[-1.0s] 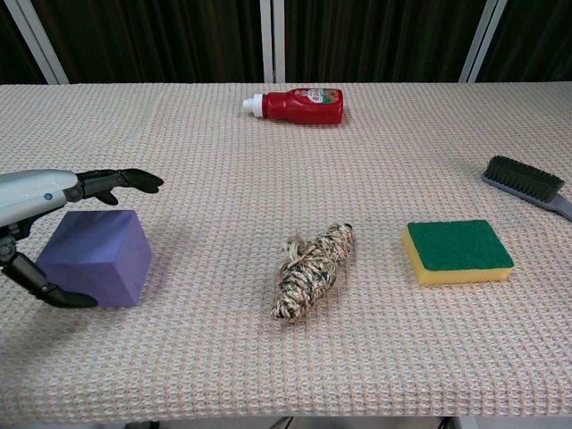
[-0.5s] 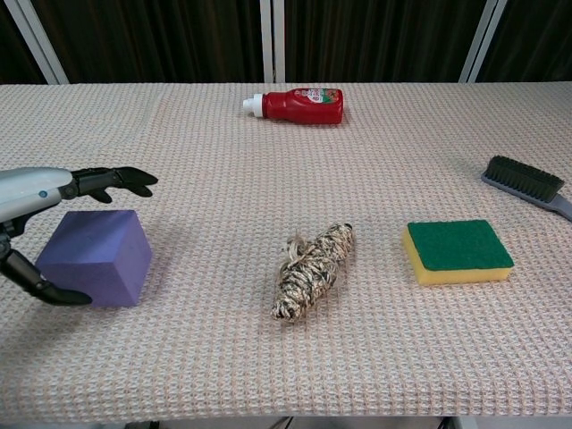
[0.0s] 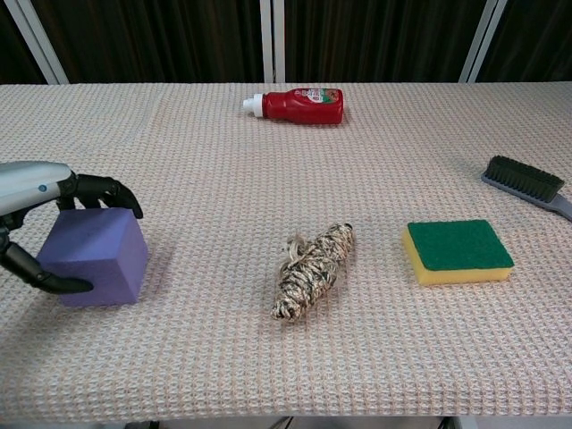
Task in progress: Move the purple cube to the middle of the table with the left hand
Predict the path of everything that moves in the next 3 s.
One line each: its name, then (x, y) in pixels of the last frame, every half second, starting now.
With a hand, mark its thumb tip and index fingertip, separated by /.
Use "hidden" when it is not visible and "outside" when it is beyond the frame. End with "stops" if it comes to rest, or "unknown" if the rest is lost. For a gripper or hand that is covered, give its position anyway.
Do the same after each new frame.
purple cube: (92, 256) (206, 105) (318, 96) (359, 119) (354, 141) stops
left robot hand: (91, 287)/(140, 216) (205, 132)/(247, 65) (323, 115)/(344, 54) (364, 135)/(379, 76) (344, 138)/(369, 54) (311, 114)/(338, 13) outside

